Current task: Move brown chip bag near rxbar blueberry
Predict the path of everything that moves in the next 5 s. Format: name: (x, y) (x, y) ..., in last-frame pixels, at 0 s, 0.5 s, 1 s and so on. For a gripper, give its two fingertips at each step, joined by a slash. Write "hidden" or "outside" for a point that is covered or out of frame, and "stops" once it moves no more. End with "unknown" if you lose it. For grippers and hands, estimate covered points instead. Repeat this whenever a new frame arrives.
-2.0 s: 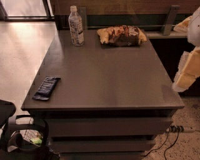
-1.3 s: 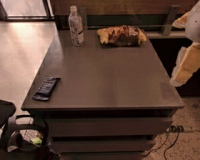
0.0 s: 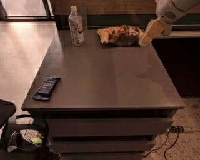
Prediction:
brown chip bag: (122, 36) (122, 36) (122, 36) (122, 36) (122, 36) (122, 36) (122, 35) (121, 35) (121, 34) (122, 33) (123, 30)
robot gripper: (142, 45)/(156, 1) (134, 44)/(149, 6) (127, 43)/(143, 11) (121, 43)/(136, 16) (116, 45)/(131, 21) (114, 47)/(128, 25) (114, 46)/(124, 29) (115, 44)/(121, 32) (116, 42)/(120, 34) (117, 40)/(119, 33) (118, 35)/(121, 29)

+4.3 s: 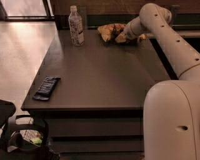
brown chip bag: (122, 34) (122, 31) (123, 29) (126, 25) (127, 22) (123, 23) (116, 26) (108, 30) (100, 35) (91, 50) (88, 62)
robot gripper: (116, 41)/(119, 35) (118, 37)/(120, 30) (119, 32)/(121, 26) (122, 26)/(124, 20) (124, 24)/(125, 17) (121, 25)/(122, 17) (115, 29)/(115, 19) (109, 33)/(108, 21) (105, 39)/(102, 26) (102, 51)/(95, 35) (100, 62)/(90, 45)

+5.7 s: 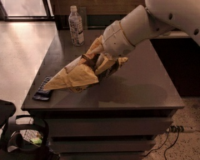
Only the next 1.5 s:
brown chip bag: (85, 72) (79, 72) (78, 72) (77, 83)
robot gripper: (96, 73)/(85, 57) (90, 73)/(79, 56) (88, 73)/(77, 56) (93, 83)/(74, 38)

